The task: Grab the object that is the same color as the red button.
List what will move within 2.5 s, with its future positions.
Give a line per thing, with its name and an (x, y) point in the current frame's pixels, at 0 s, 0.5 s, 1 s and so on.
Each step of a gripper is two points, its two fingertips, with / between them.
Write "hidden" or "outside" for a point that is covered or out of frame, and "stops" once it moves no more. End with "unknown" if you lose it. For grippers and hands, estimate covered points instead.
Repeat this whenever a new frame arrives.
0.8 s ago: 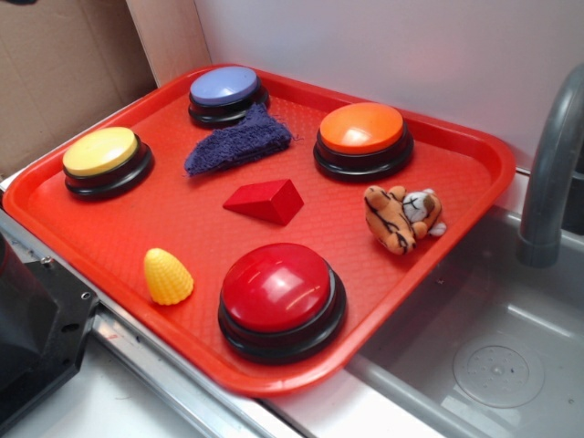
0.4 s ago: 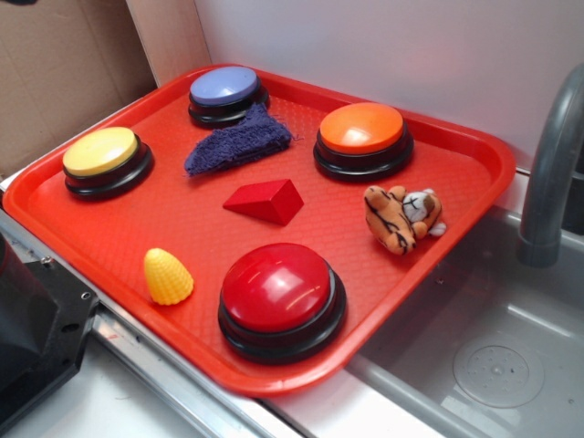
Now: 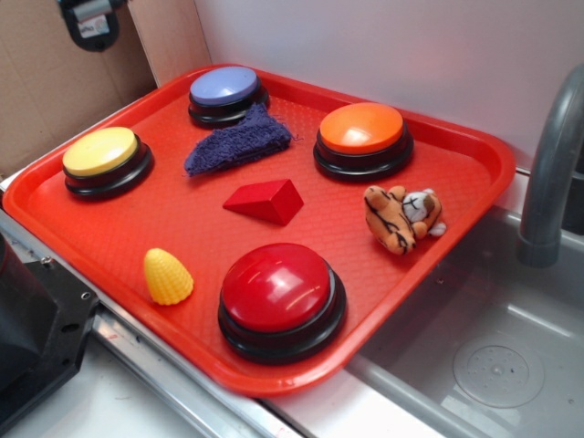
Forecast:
robot's right gripper: outside/(105, 39) (213, 49)/(187, 105) (262, 110)/(217, 156) (281, 163)/(235, 200) (294, 188)/(250, 229) (293, 200)/(264, 234)

